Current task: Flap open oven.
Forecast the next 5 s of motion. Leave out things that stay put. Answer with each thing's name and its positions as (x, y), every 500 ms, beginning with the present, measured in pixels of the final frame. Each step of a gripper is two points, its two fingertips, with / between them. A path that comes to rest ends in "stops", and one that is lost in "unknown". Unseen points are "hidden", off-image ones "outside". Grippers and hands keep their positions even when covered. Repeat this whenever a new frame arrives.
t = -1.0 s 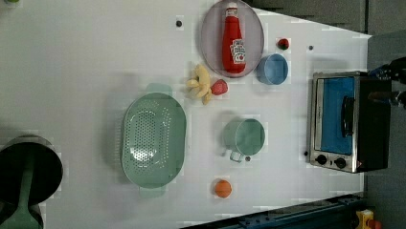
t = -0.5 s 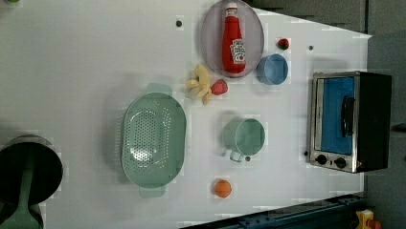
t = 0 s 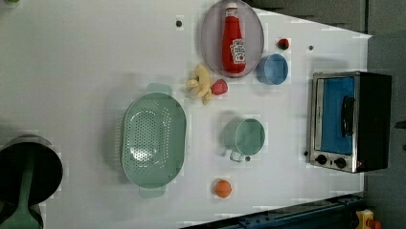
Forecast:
blue oven door with black handle: (338, 116) (338, 116) (338, 116) (338, 116) (338, 116) (338, 116) (338, 116) (335, 116) (329, 115) (317, 115) (311, 114)
black robot gripper: (395, 125)/(398, 125) (384, 137)/(388, 141) (382, 132)/(385, 135) (380, 128)/(383, 129) (371, 125)/(373, 126) (353, 123)/(355, 124) (348, 122)/(350, 123) (339, 119)/(340, 121) (323, 117)/(325, 118) (302, 117)/(304, 118) (292, 112)/(294, 114)

